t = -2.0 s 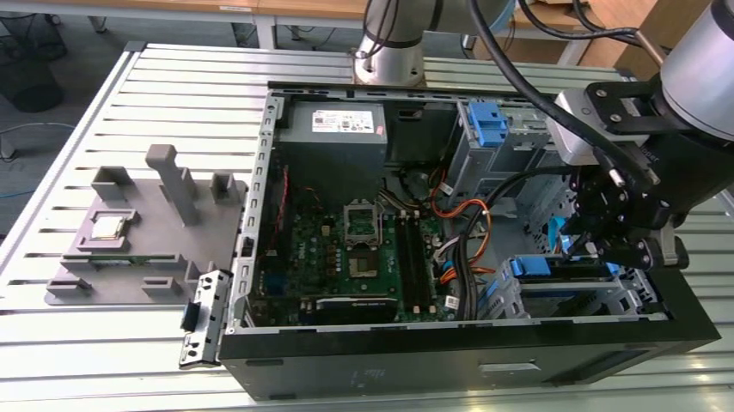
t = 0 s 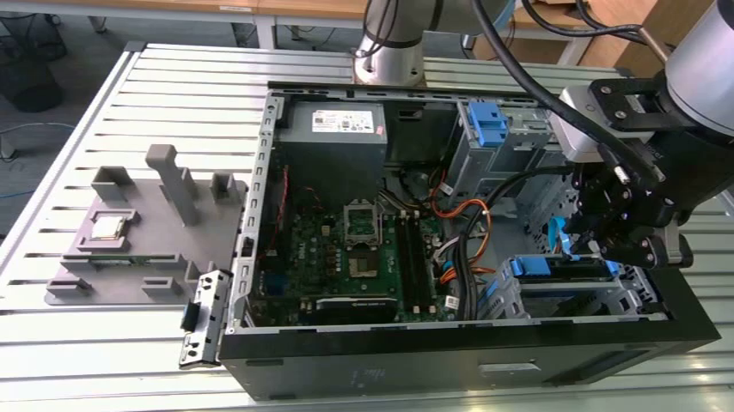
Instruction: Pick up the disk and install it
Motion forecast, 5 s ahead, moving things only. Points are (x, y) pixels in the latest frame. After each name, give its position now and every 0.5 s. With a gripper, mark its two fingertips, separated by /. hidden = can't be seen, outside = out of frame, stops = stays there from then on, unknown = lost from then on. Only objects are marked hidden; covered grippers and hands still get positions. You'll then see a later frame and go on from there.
gripper: (581, 230)/(589, 249) (581, 230)/(589, 249) (581, 230)/(589, 249) (583, 230)/(591, 249) (591, 229)/(600, 248) (598, 229)/(607, 248) (596, 224)/(604, 243) (594, 218)/(603, 236) (597, 214)/(606, 232) stops

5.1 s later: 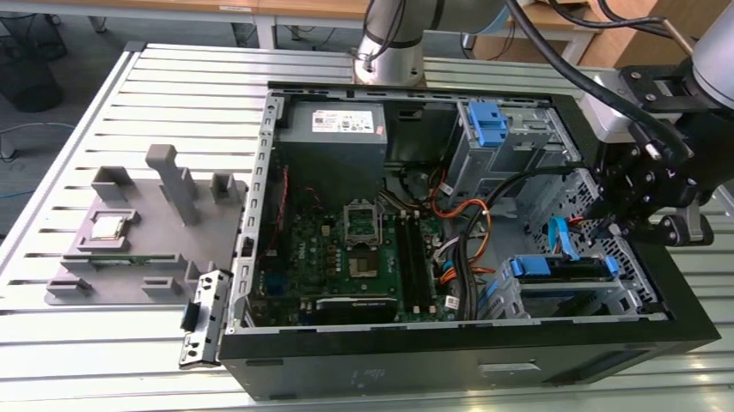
gripper: (602, 214)/(611, 232) (598, 216)/(606, 233) (597, 216)/(605, 234) (598, 217)/(606, 235) (598, 217)/(606, 235) (598, 216)/(606, 233) (602, 211)/(610, 228) (601, 207)/(609, 224) (601, 198)/(609, 215) (616, 197)/(624, 214) (622, 199)/(630, 216)

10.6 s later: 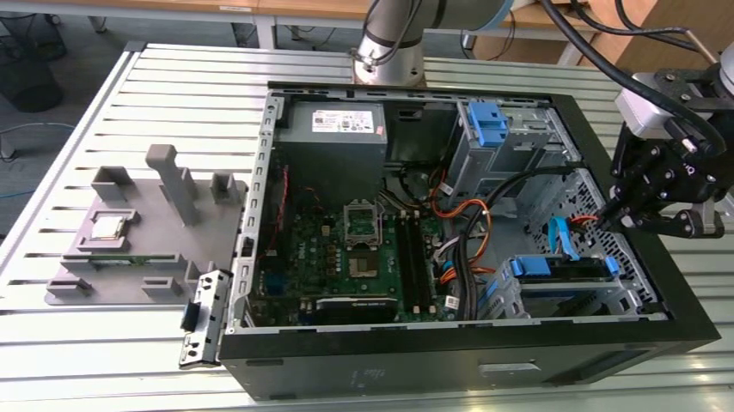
multicolored SATA power cable: (586, 220) (586, 220) (587, 220) (587, 220) (585, 226) (583, 232) (581, 237) stops
gripper: (618, 214)/(623, 223) (618, 214)/(622, 223) (621, 211)/(625, 219) (622, 212)/(626, 220) (624, 223)/(628, 231) (618, 233)/(623, 242) (608, 237)/(612, 246) (605, 241)/(609, 250) stops

